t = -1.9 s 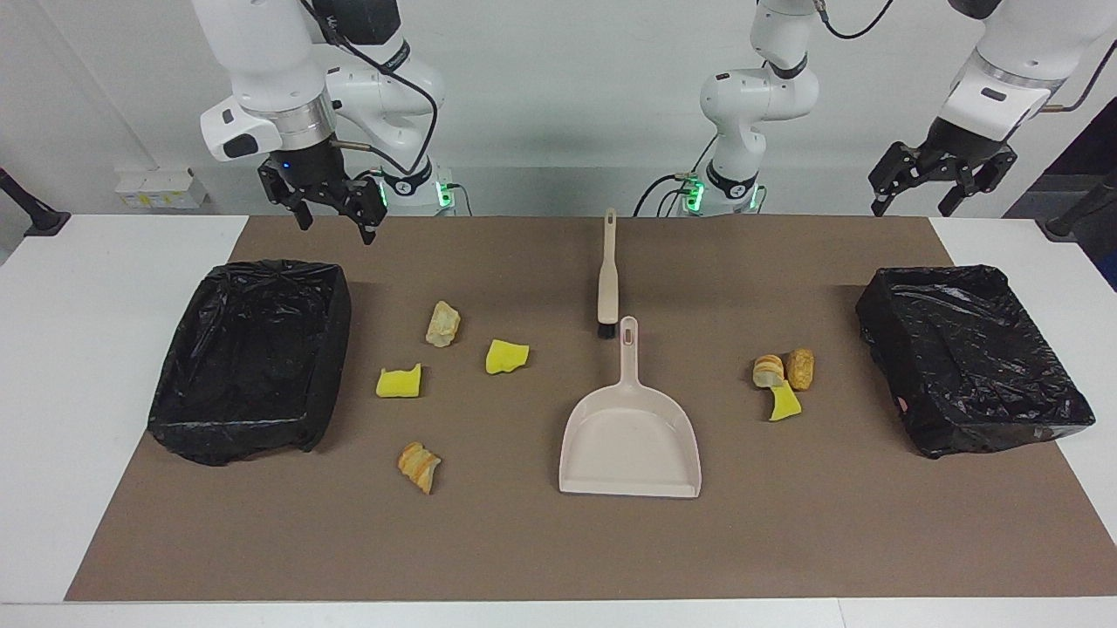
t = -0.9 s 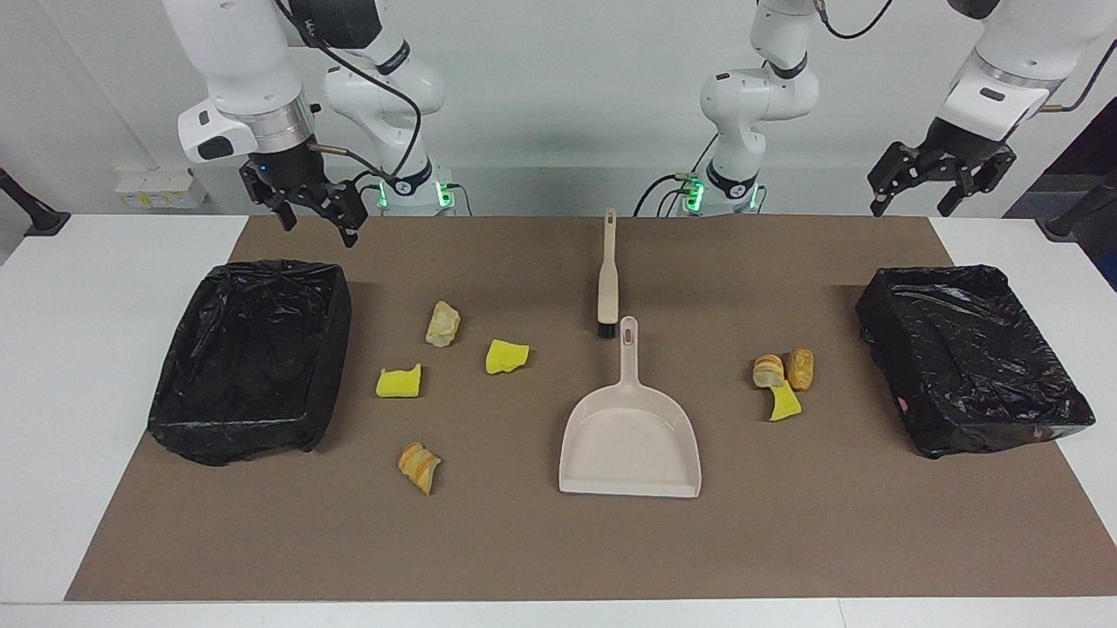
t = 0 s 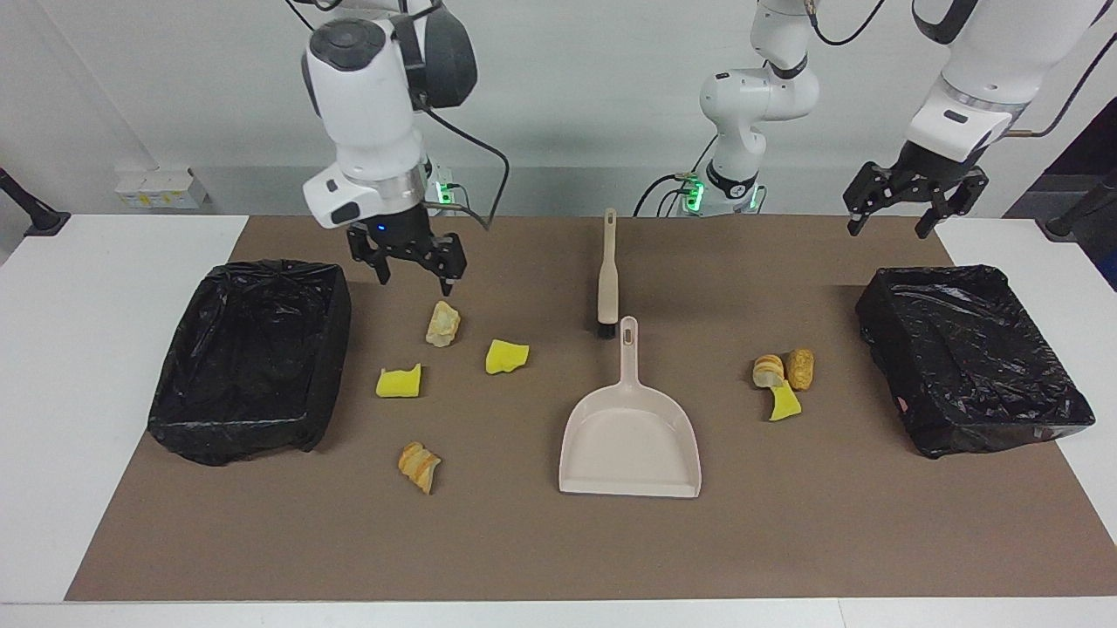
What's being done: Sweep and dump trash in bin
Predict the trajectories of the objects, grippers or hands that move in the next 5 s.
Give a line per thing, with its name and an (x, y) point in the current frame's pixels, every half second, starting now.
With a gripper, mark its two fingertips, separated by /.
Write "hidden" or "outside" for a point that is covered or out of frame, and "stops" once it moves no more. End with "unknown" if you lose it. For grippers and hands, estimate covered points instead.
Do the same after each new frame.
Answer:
beige dustpan: (630, 429) (630, 429) (630, 429) (630, 429) (628, 429) (618, 449) (634, 455) (641, 430) (626, 407) (621, 396) (621, 392)
robot's left gripper: (854, 231)/(917, 233) (755, 242)/(812, 246) (693, 210)/(743, 218) (665, 198)/(712, 208) (657, 205)/(703, 214) (656, 206)/(703, 215) (620, 230)/(664, 239) (586, 248)/(627, 257) (585, 242)/(626, 249) (589, 241)/(626, 246) (602, 243)/(616, 245)
robot's right gripper: (390, 282)/(447, 292) (514, 326)/(567, 338) (576, 351)/(625, 360) (602, 351)/(649, 357) (614, 356)/(636, 359) (607, 370)/(625, 372) (591, 377)/(608, 374) (575, 373)/(587, 362) (551, 392)/(554, 377) stops

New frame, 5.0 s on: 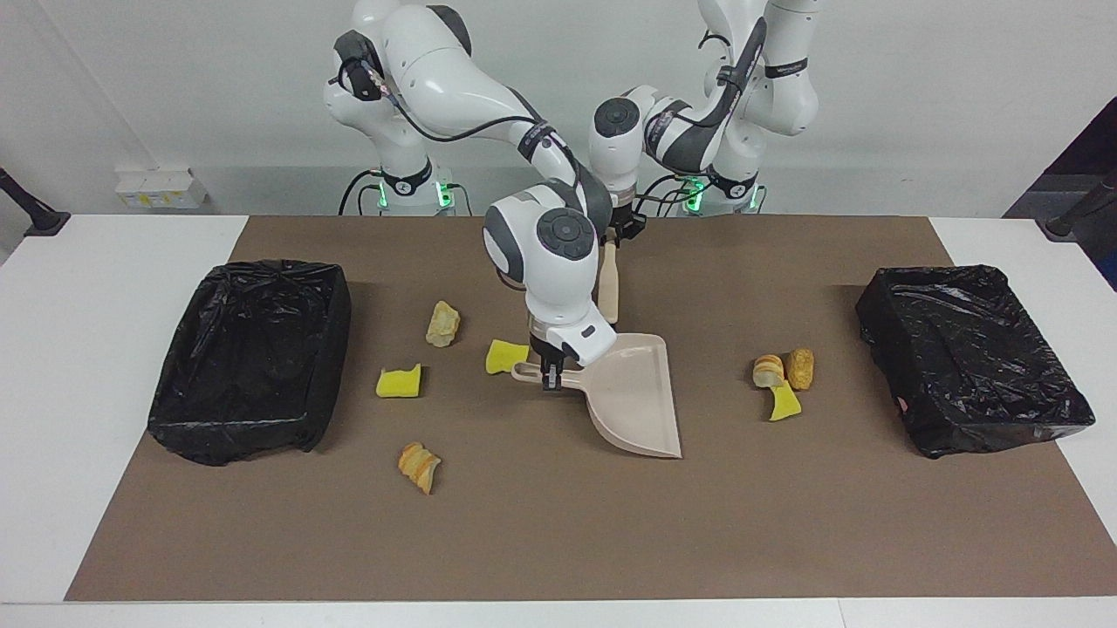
beige hand brush with black bristles: (607, 279) (621, 274) (716, 253) (804, 283) (817, 318) (781, 334) (720, 341) (687, 338) (723, 337) (758, 359) (706, 360)
small striped croissant: (768, 370) (768, 370) (768, 370) (768, 370) (768, 370) (742, 376) (680, 388) (636, 397) (628, 398) stops
brown oval bread roll: (801, 368) (801, 368) (801, 368) (801, 368) (800, 368) (769, 373) (704, 381) (659, 386) (653, 386) (654, 386) (641, 382)
yellow sponge scrap: (784, 401) (784, 401) (784, 401) (784, 401) (784, 401) (772, 405) (742, 410) (721, 408) (719, 399) (712, 398) (677, 385)
robot's left gripper: (601, 243)/(616, 245) (619, 233)/(630, 234) (696, 194)/(708, 193) (776, 243)/(787, 239) (789, 278)/(800, 275) (764, 294)/(775, 292) (701, 301)/(712, 301) (655, 293)/(667, 293) (704, 283)/(717, 283) (747, 321)/(759, 320) (686, 315)/(698, 315)

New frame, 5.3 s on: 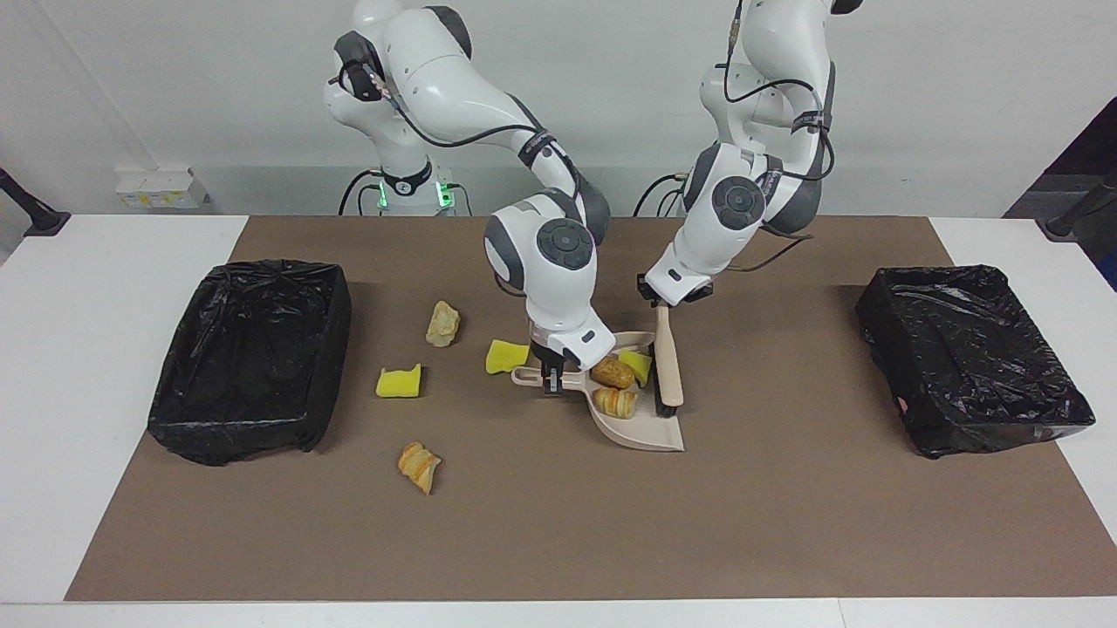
beige dustpan: (623, 389) (623, 389) (612, 392) (550, 396) (426, 372) (320, 330) (245, 311) (213, 313) (199, 316) (186, 306) (176, 303)
beige hand brush with black bristles: (667, 352) (681, 335) (691, 283) (655, 263) (634, 270) (632, 279) stops
small striped croissant: (614, 403) (614, 403) (605, 406) (544, 408) (419, 386) (315, 344) (244, 324) (247, 335) (274, 352) (272, 357) (271, 361)
brown oval bread roll: (613, 372) (613, 372) (603, 373) (545, 373) (421, 348) (317, 308) (250, 291) (256, 302) (281, 320) (274, 329) (271, 333)
yellow sponge scrap: (635, 366) (635, 366) (627, 369) (574, 369) (456, 343) (351, 303) (284, 290) (277, 295) (289, 302) stops
robot's left gripper: (654, 304)/(667, 305) (663, 294)/(676, 294) (678, 230)/(691, 230) (637, 220)/(649, 220) (617, 232)/(628, 231) (616, 241)/(627, 241) (616, 249)/(627, 249) (616, 249)/(627, 249) (616, 249)/(627, 249) (608, 249)/(635, 248) (611, 255)/(654, 252)
robot's right gripper: (549, 392)/(549, 377) (549, 392)/(549, 377) (545, 394)/(545, 379) (469, 390)/(473, 373) (324, 363)/(332, 345) (207, 322)/(215, 305) (143, 299)/(150, 284) (112, 292)/(119, 276) (110, 288)/(116, 272) (99, 267)/(106, 251) (77, 252)/(85, 236)

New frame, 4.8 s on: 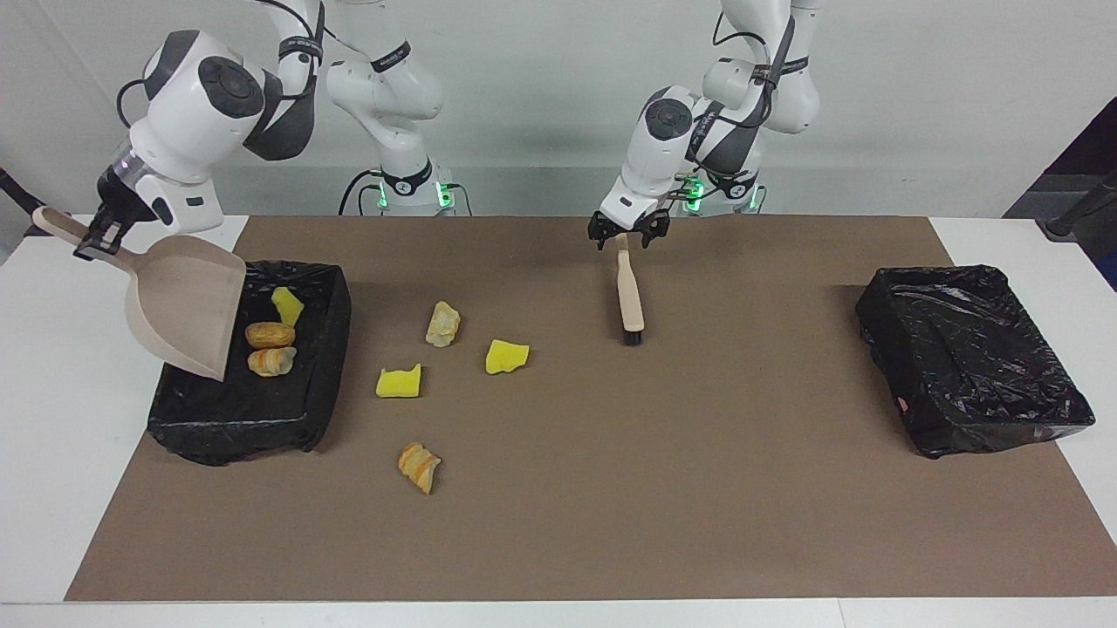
beige dustpan: (171, 300) (181, 305) (300, 346) (429, 395) (520, 444) (586, 457) (658, 442) stops
robot's left gripper: (601, 248)/(641, 246) (648, 264)/(692, 259) (747, 269)/(794, 265) (816, 248)/(867, 246) (839, 215)/(896, 212) (836, 218)/(894, 218) (837, 219)/(895, 219) (837, 219)/(896, 219) (837, 219)/(896, 219) (842, 228)/(901, 229) (820, 296)/(876, 292)
robot's right gripper: (83, 256)/(91, 240) (89, 247)/(100, 232) (199, 278)/(215, 267) (375, 304)/(395, 298) (493, 354)/(513, 353) (582, 378)/(601, 378) (631, 363)/(649, 362) (635, 369)/(652, 368) (618, 378)/(652, 376) (614, 310)/(661, 307) (596, 246)/(641, 243)

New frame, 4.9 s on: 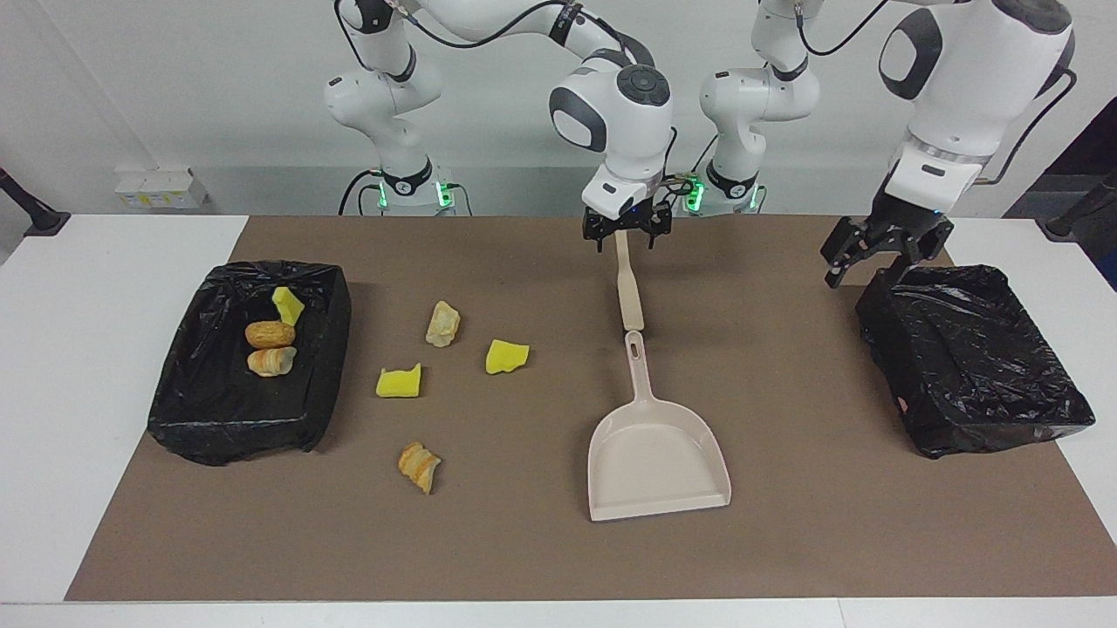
beige dustpan: (656, 448) (656, 448) (656, 448) (656, 448) (656, 447) (655, 442) (658, 439) (668, 395) (658, 359) (655, 342) (637, 350)
beige hand brush with black bristles: (628, 286) (628, 286) (629, 286) (627, 285) (593, 276) (512, 265) (444, 277) (426, 293) (467, 327) (475, 350) (423, 362)
pale pastry piece: (443, 323) (443, 323) (443, 323) (443, 323) (443, 323) (443, 323) (443, 323) (443, 323) (475, 353) (492, 373) (489, 373)
yellow sponge scrap: (506, 356) (506, 356) (506, 356) (506, 356) (506, 356) (506, 356) (506, 356) (506, 356) (520, 361) (531, 365) (531, 365)
notched yellow sponge scrap: (400, 382) (400, 382) (400, 382) (400, 382) (400, 382) (400, 382) (400, 382) (400, 382) (413, 383) (427, 386) (394, 402)
robot's left gripper: (834, 282)/(891, 278) (754, 357)/(805, 350) (657, 386)/(707, 381) (625, 373)/(673, 370) (622, 369)/(665, 367) (634, 370)/(650, 369) (668, 357)/(685, 362) (721, 312)/(736, 321) (722, 304)/(731, 317) (722, 300)/(729, 313) (702, 306)/(709, 318)
robot's right gripper: (601, 251)/(648, 248) (604, 244)/(644, 239) (608, 243)/(634, 240) (617, 244)/(628, 243) (590, 230)/(602, 230) (519, 211)/(530, 214) (468, 226)/(479, 232) (452, 246)/(461, 253) (491, 279)/(502, 285) (503, 296)/(514, 302) (438, 301)/(452, 304)

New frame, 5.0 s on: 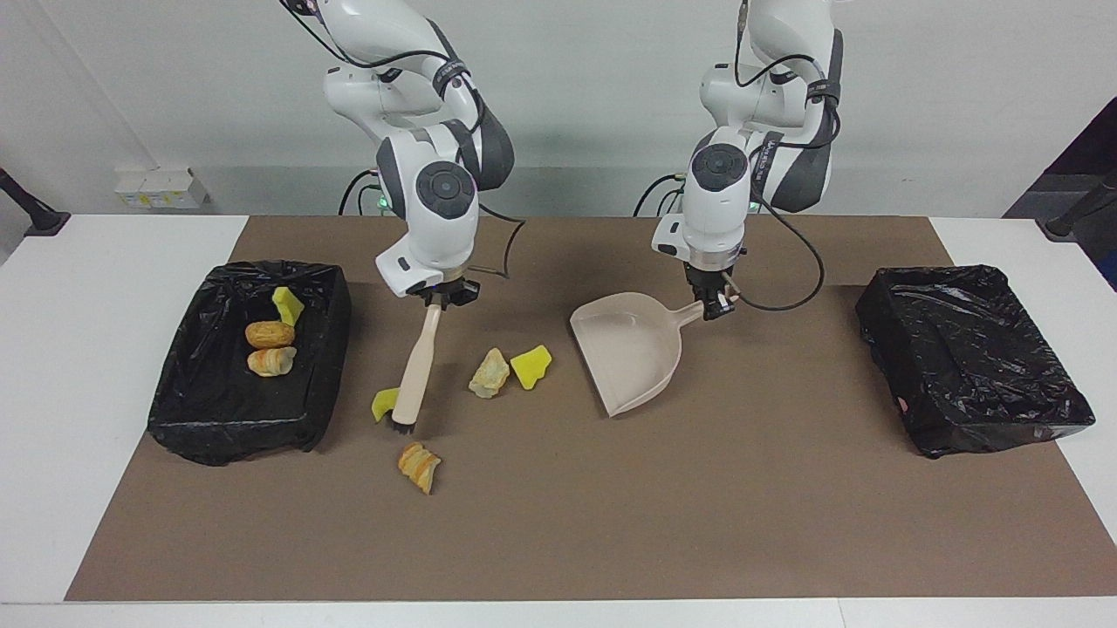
beige hand brush with black bristles: (419, 363) (388, 378) (379, 384) (352, 387) (416, 378) (502, 361) (573, 335) (569, 346) (503, 397) (399, 449) (367, 464)
pale pastry piece: (489, 373) (489, 373) (489, 373) (491, 373) (498, 371) (526, 350) (539, 339) stops
yellow sponge scrap: (531, 365) (531, 365) (531, 365) (532, 364) (536, 363) (554, 342) (560, 322) (557, 316) (556, 308) stops
notched yellow sponge scrap: (391, 403) (368, 410) (370, 410) (389, 407) (447, 397) (532, 377) (615, 373) (642, 375) (637, 363) stops
robot's right gripper: (433, 303)/(446, 306) (391, 314)/(406, 316) (371, 319)/(386, 320) (332, 321)/(347, 322) (398, 320)/(411, 320) (491, 309)/(504, 308) (551, 280)/(563, 277) (555, 287)/(568, 284) (479, 343)/(493, 340) (369, 393)/(384, 390) (340, 403)/(356, 400)

